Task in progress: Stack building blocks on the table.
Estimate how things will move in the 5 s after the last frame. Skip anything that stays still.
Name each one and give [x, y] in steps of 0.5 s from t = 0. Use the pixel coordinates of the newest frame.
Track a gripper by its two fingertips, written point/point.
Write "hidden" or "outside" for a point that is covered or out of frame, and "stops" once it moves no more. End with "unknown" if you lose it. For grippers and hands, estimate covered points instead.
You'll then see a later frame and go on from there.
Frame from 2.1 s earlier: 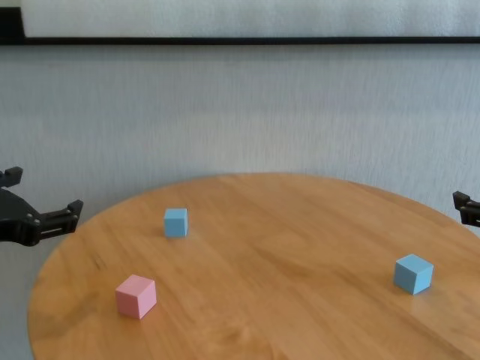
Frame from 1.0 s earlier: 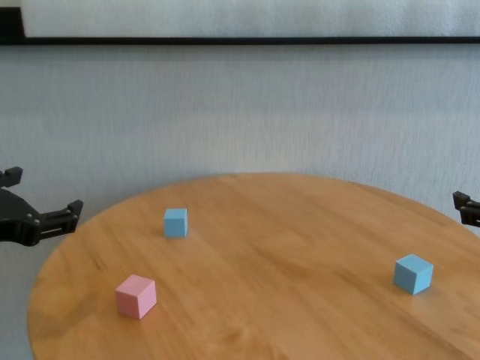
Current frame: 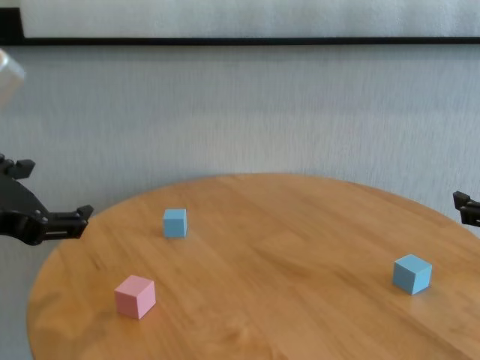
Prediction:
robot's left gripper: [27, 158]/[82, 199] [41, 179]/[96, 220] [59, 211]/[113, 247] [85, 226]/[138, 258] [86, 238]/[137, 271] [84, 248]/[134, 280] [88, 238]/[139, 270] [103, 232]/[155, 262] [114, 238]/[165, 267] [111, 250]/[163, 278] [112, 262]/[163, 289]

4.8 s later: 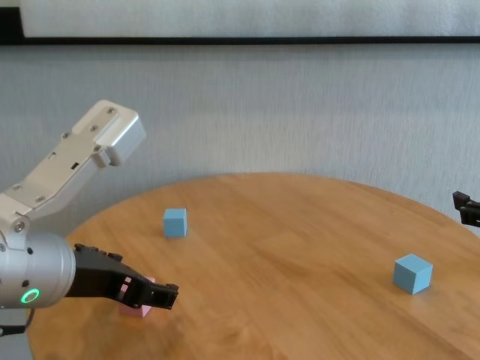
pink cube: [137, 295] [137, 295] [137, 295] [137, 295] [137, 295] [135, 292] [128, 284] [181, 248] [223, 243] [240, 253] [253, 263]
robot's left gripper: [112, 258]/[163, 285] [111, 267]/[162, 294] [109, 270]/[160, 298] [107, 271]/[156, 297] [107, 278]/[147, 299] [111, 283]/[137, 297] [117, 272]/[137, 282] [159, 245]/[179, 256] [205, 237]/[223, 249] [224, 244]/[242, 256] [237, 255]/[255, 267]

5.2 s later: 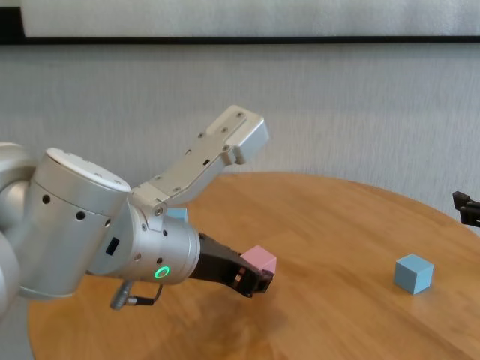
pink cube: [258, 266] [255, 280] [251, 282] stops
robot's left gripper: [240, 258]/[258, 271] [239, 263]/[262, 279] [220, 233]/[256, 257] [153, 182]/[197, 215] [127, 170]/[171, 207] [134, 171]/[179, 208] [138, 172]/[182, 208] stops
robot's right gripper: [454, 198]/outside [454, 198]/outside [454, 198]/outside [454, 198]/outside [447, 201]/outside [440, 225]/outside [436, 252]/outside [422, 265]/[472, 245] [402, 273]/[451, 252] [389, 274]/[437, 254] [384, 270]/[433, 252]

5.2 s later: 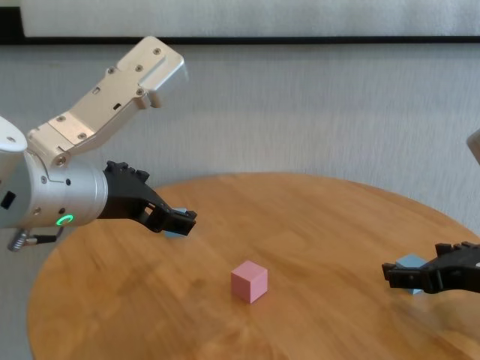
blue cube: [413, 274] [413, 274] [413, 274] [411, 268] [409, 262] [356, 240] [309, 243] [285, 243] [270, 244] [265, 254] [259, 254]
robot's right gripper: [383, 269]/[432, 252] [382, 272]/[430, 254] [385, 271]/[429, 256] [393, 272]/[420, 263] [389, 263]/[407, 257] [341, 244]/[359, 236] [288, 250]/[304, 240] [263, 254]/[279, 244] [252, 252]/[268, 242] [247, 258]/[264, 248] [241, 259]/[258, 249]

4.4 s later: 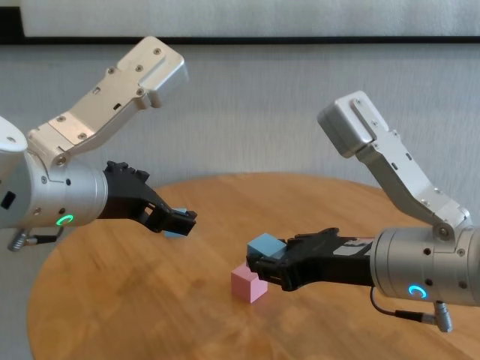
blue cube: [266, 254] [260, 254] [256, 254] [254, 254] [254, 254] [253, 254] [251, 256] [252, 257] [254, 258] stops
robot's right gripper: [248, 256]/[265, 246] [242, 259]/[259, 249] [238, 259]/[254, 249] [237, 261]/[254, 251] [236, 261]/[253, 251] [235, 260]/[252, 250] [233, 261]/[251, 252] [234, 262]/[251, 253] [236, 260]/[253, 251] [233, 262]/[254, 251] [225, 254]/[260, 236]

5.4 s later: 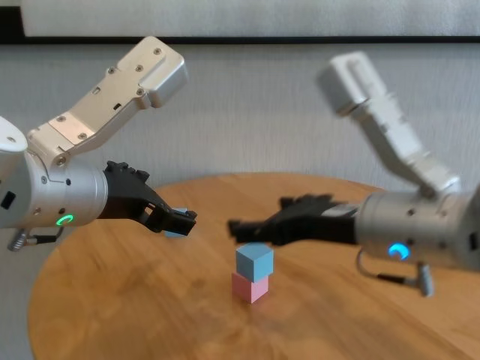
robot's left gripper: [140, 172]/[184, 208] [140, 172]/[184, 208] [136, 172]/[180, 208] [115, 170]/[161, 204] [97, 165]/[147, 191] [115, 162]/[163, 186] [137, 172]/[182, 195] [146, 177]/[190, 200] [151, 185]/[195, 207] [157, 193]/[200, 214] [157, 199]/[201, 220]
robot's right gripper: [238, 224]/[284, 206] [301, 198]/[348, 183] [342, 196]/[389, 180] [341, 197]/[388, 180] [338, 197]/[385, 181] stops

